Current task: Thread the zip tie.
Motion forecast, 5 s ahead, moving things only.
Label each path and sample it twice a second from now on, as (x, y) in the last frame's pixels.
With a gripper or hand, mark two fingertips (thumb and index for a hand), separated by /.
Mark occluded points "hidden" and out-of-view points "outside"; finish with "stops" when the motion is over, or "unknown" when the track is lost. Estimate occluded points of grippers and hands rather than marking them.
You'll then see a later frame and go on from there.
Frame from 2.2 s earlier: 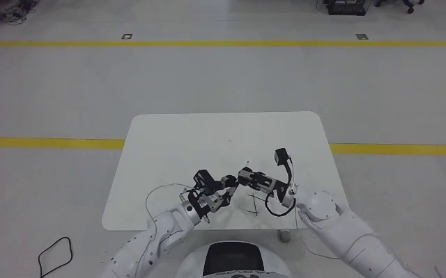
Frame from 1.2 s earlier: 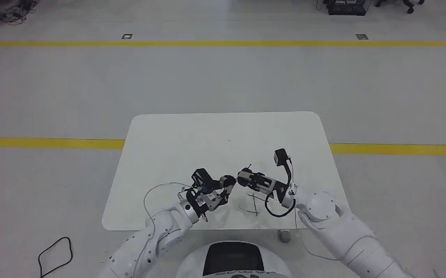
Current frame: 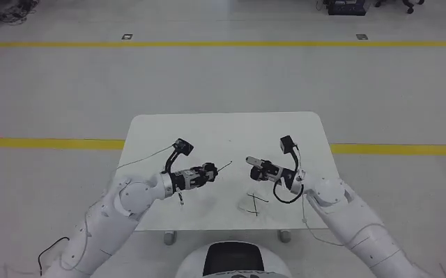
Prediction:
black zip tie: (220, 170) (219, 169) (223, 176) (228, 181) (230, 183) (231, 173) (231, 173) (231, 176) (232, 179) stops
robot's left gripper: (217, 171)/(217, 171) (215, 171)/(215, 171) (219, 174)/(219, 175) (222, 183)/(222, 183) (222, 183)/(222, 183) (223, 172)/(223, 172) (223, 174)/(223, 174) (222, 180)/(222, 179) stops
robot's right gripper: (247, 158)/(252, 170) (247, 160)/(251, 172) (246, 162)/(251, 173) (250, 171)/(252, 180) (258, 177)/(253, 188) (256, 175)/(248, 189) (256, 172)/(246, 189) (260, 171)/(248, 188) (252, 177)/(246, 187) (248, 178)/(245, 183) (248, 178)/(247, 179)

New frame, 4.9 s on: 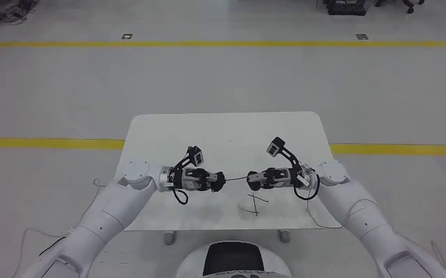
robot's left gripper: (225, 180)/(225, 180) (225, 182)/(225, 182) (225, 182)/(225, 182) (226, 182)/(226, 182) (226, 189)/(225, 173) (226, 191)/(227, 168) (229, 190)/(230, 167) stops

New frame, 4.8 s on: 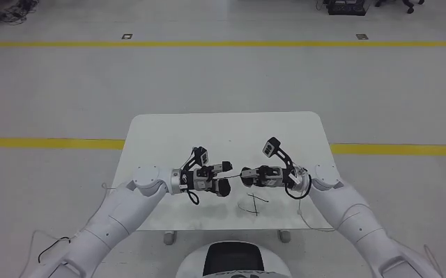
robot's left gripper: (229, 189)/(229, 165) (229, 190)/(230, 166) (231, 190)/(232, 168) (235, 187)/(236, 173) (236, 185)/(237, 176) (236, 183)/(236, 178) stops

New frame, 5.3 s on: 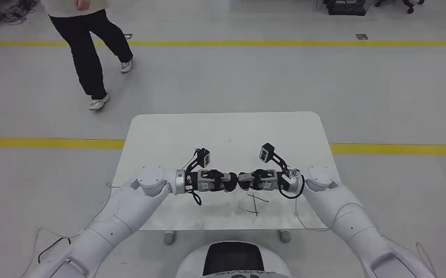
black zip tie: (226, 181) (226, 181) (222, 179) (215, 176) (208, 173) stops
human hand on the right: (77, 6)/(80, 10) (56, 52)/(61, 52) outside outside outside outside (139, 4)/(144, 1) (67, 109)/(72, 107) outside outside outside
robot's left gripper: (237, 180)/(237, 178) (237, 181)/(237, 179) (237, 180)/(237, 180) (225, 173)/(225, 173) (220, 172)/(220, 172) stops
robot's right gripper: (237, 178)/(237, 179) (237, 178)/(237, 179) (237, 177)/(237, 177) (249, 161)/(243, 184) (250, 161)/(243, 185) (244, 163)/(250, 182) (241, 173)/(257, 183) (244, 191)/(268, 177) (247, 196)/(269, 176) (251, 207)/(268, 180) (248, 211)/(264, 183)

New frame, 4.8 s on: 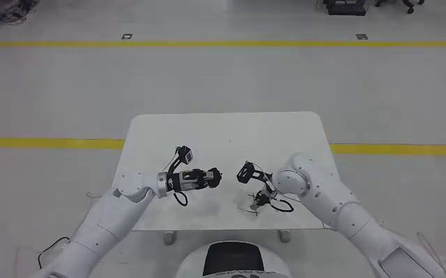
robot's right gripper: (251, 210)/(267, 182) (248, 213)/(263, 183) (249, 212)/(259, 190) (249, 208)/(254, 197) (249, 210)/(254, 198) (250, 211)/(254, 197) (249, 215)/(253, 199) (249, 216)/(253, 201) (251, 212)/(253, 203) stops

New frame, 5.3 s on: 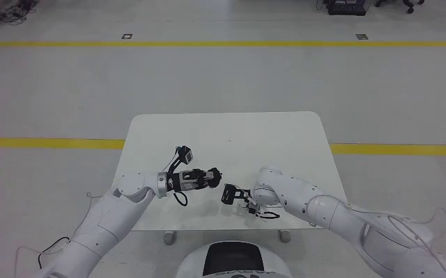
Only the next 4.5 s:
black zip tie: (249, 208) (249, 208) (250, 207) (250, 206) (250, 204) (247, 198) (243, 193) (242, 189) (241, 186) (242, 182)
robot's right gripper: (249, 209)/(250, 204) (249, 209)/(250, 205) (250, 207)/(250, 207) (248, 207)/(248, 207) (249, 205)/(249, 205) (247, 203)/(247, 202) (243, 194)/(243, 194) (239, 188)/(239, 188) (240, 186)/(240, 186) (241, 182)/(241, 181)

